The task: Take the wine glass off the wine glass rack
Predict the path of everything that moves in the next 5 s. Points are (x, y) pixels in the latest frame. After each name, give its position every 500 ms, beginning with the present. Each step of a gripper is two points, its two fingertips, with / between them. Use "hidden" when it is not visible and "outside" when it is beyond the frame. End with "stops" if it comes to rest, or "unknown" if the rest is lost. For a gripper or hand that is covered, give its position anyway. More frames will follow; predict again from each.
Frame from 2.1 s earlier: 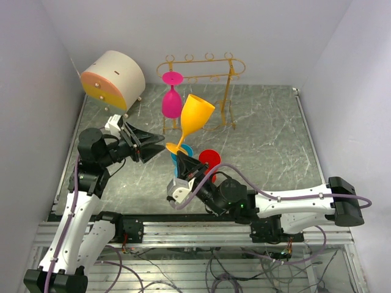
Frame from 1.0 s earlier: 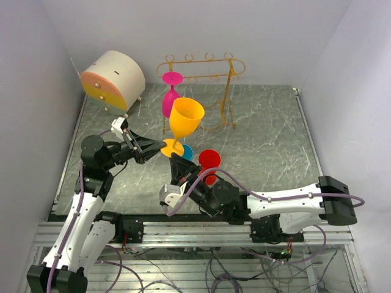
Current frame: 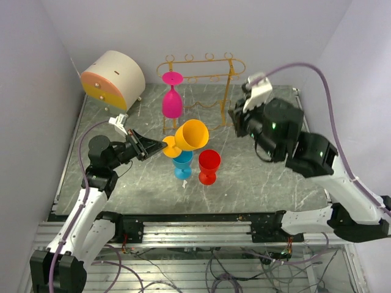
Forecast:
yellow wine glass: (188, 138) (188, 140) (188, 139) (190, 135) (229, 101) (235, 126) (235, 143) (232, 152) stops
robot's left gripper: (166, 144)/(166, 144) (162, 144)/(162, 144) (162, 142)/(162, 142) (161, 140)/(161, 140) (149, 132)/(154, 131) (145, 129)/(151, 127) (141, 135)/(146, 134) (141, 142)/(146, 141) (139, 142)/(145, 140) stops
robot's right gripper: (228, 110)/(229, 110) (200, 123)/(206, 118) (201, 134)/(207, 128) (204, 130)/(204, 129) (245, 99)/(246, 99) (257, 125)/(258, 125) (245, 142)/(245, 142) (243, 148)/(244, 148) (239, 131)/(245, 130) (198, 84)/(204, 84) (172, 83)/(178, 82)

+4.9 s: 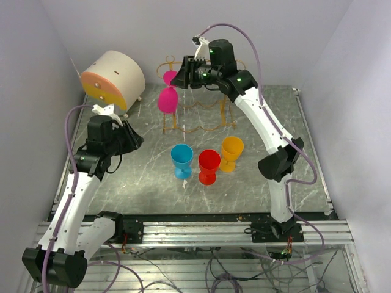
pink wine glass: (169, 95) (174, 100) (173, 98) (172, 98) (172, 98) (172, 99) (169, 100) (170, 97) (178, 89) stops
robot's left gripper: (136, 141)/(142, 139) (137, 141)/(143, 140) (137, 144)/(143, 142) (137, 147)/(143, 145) (137, 150)/(143, 148) stops
robot's right gripper: (172, 83)/(178, 82) (175, 78)/(182, 77) (177, 72)/(184, 71) (177, 73)/(185, 73) (177, 74)/(185, 74) (175, 77)/(182, 76) (173, 79)/(179, 78) (172, 79)/(177, 78) (173, 75)/(174, 75) (172, 75)/(173, 75) (180, 75)/(181, 75)

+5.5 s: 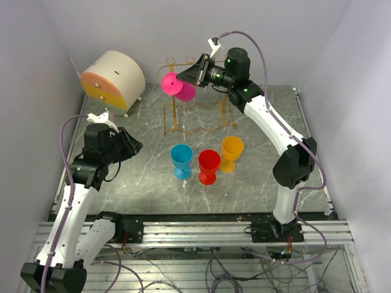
pink wine glass: (180, 89) (180, 90) (178, 95) (180, 102) (193, 114) (220, 121) (209, 115) (197, 115) (191, 122) (186, 124) (176, 132)
robot's left gripper: (136, 146)/(142, 144) (135, 144)/(141, 142) (135, 145)/(140, 142) (137, 145)/(142, 142) (143, 137)/(148, 134) (157, 136)/(160, 131) (163, 139)/(164, 132) (164, 143)/(164, 136) (165, 146)/(164, 138) (166, 147)/(165, 140) (166, 145)/(166, 145)
robot's right gripper: (177, 77)/(177, 77) (177, 79)/(177, 79) (174, 83)/(174, 83) (177, 91)/(178, 91) (189, 109)/(190, 108) (211, 128)/(212, 127) (195, 134)/(196, 133) (178, 141)/(178, 141) (172, 153)/(173, 152) (167, 157)/(168, 156) (174, 167)/(179, 158)

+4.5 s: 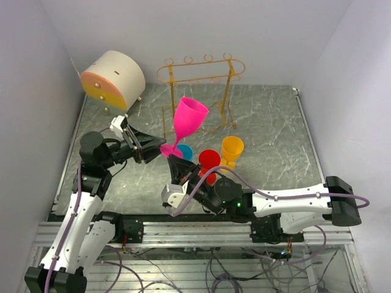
pink wine glass: (186, 124) (176, 132) (174, 135) (186, 137) (185, 140) (185, 139) (206, 131) (246, 126) (252, 138) stops
robot's left gripper: (166, 147)/(165, 140) (166, 145)/(166, 145) (165, 142)/(165, 142) (159, 134)/(159, 134) (156, 137)/(156, 137) (155, 136)/(155, 136) (148, 133)/(152, 132) (137, 136)/(141, 134) (134, 140)/(138, 139) (134, 146)/(138, 145) (132, 146)/(137, 144)
robot's right gripper: (168, 156)/(168, 156) (172, 166)/(175, 158) (208, 157)/(214, 151) (225, 110)/(233, 107) (200, 129)/(208, 122) (198, 135)/(202, 132) (224, 113)/(225, 112) (263, 122)/(264, 122) (262, 139)/(263, 139) (259, 142)/(264, 142) (259, 121)/(269, 122)

